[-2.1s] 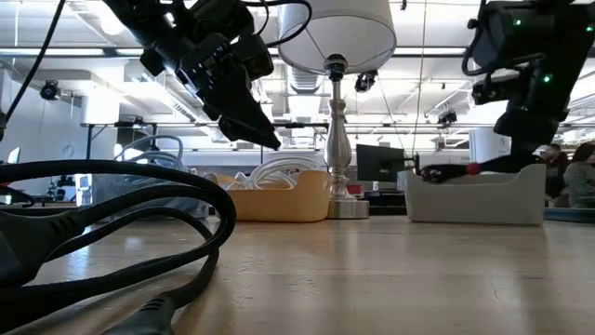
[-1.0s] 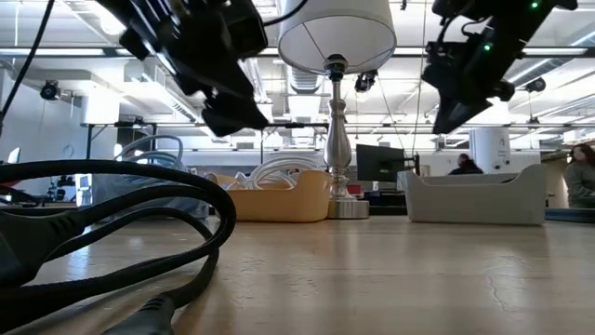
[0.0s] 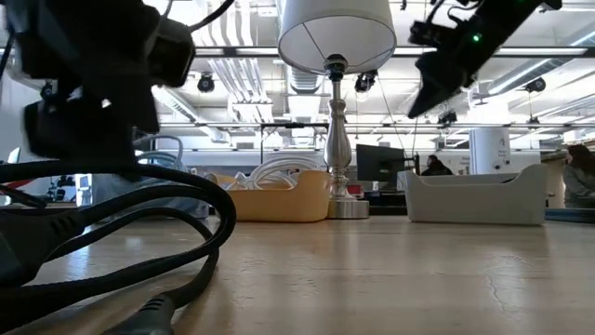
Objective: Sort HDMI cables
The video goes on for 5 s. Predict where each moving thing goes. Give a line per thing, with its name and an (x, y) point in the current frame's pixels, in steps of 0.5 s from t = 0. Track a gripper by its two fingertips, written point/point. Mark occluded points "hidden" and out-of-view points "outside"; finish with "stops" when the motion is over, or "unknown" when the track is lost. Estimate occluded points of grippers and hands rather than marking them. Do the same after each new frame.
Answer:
black braided HDMI cable: (107, 248) (105, 250) (109, 247) (153, 214) (247, 157) (260, 158) (270, 150) (279, 152) (314, 147) (349, 142) (390, 135)
robot's left gripper: (142, 170)/(158, 123) (144, 217)/(163, 156) (161, 242)/(173, 199) (227, 145)/(227, 142) (282, 89)/(283, 86) (284, 104)/(285, 102) (291, 95)/(292, 92) (290, 97)/(291, 95) (287, 104)/(289, 97) (286, 108)/(292, 96) (283, 112)/(289, 100)
robot's right gripper: (411, 120)/(415, 118) (386, 92)/(390, 91) (386, 94)/(390, 94) (385, 91)/(385, 94) (357, 78)/(354, 85) (332, 66)/(323, 77) (310, 99)/(302, 106) (312, 109)/(311, 110) (314, 113)/(312, 114) (353, 131)/(351, 131) (397, 101)/(397, 101)

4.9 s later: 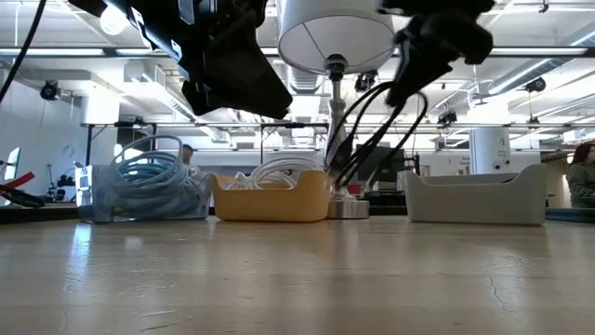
black braided HDMI cable: (377, 138) (433, 133) (451, 145) (452, 149) (450, 143) (449, 142) (451, 152) (461, 162) (474, 168) (470, 171) (464, 182)
robot's right gripper: (387, 108)/(386, 108) (449, 110)/(449, 109) (464, 133)/(465, 132) (463, 134)/(464, 133) (459, 121)/(461, 121) (458, 124)/(460, 124) (460, 139)/(462, 140) (464, 147)/(466, 148) (478, 153)/(480, 153) (471, 150)/(475, 151) (462, 142)/(472, 142)

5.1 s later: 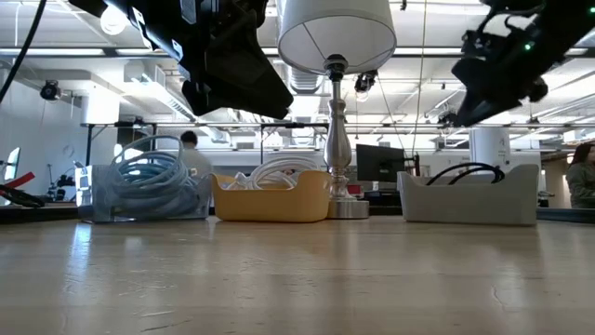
robot's left gripper: (283, 112)/(289, 100) (283, 112)/(289, 100) (281, 113)/(287, 106) (212, 13)/(213, 3) (167, 22)/(159, 9) (136, 11)/outside (126, 20)/(113, 8) (133, 28)/(122, 18) (143, 46)/(135, 37) (146, 66)/(138, 58) (146, 87)/(138, 79)
robot's right gripper: (455, 129)/(465, 129) (425, 81)/(430, 84) (421, 41)/(422, 45) (428, 41)/(426, 46) (428, 38)/(426, 44) (416, 17)/(413, 24) (426, 12)/(425, 18) (446, 11)/(443, 17) (449, 48)/(448, 52) (458, 61)/(457, 65) (462, 65)/(460, 69)

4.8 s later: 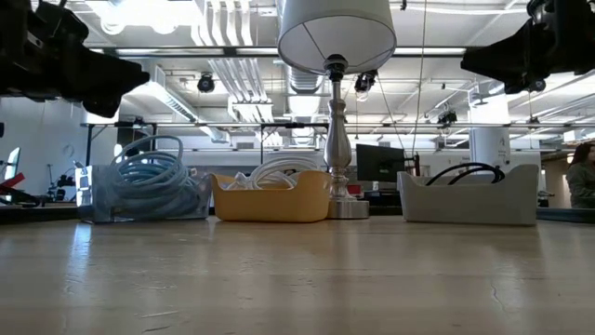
robot's left gripper: (145, 83)/(138, 76) (150, 92)/(146, 88) stops
robot's right gripper: (462, 62)/(460, 67) (461, 75)/(460, 79) (469, 95)/(465, 99) (474, 108)/(468, 111) (474, 131)/(469, 132) stops

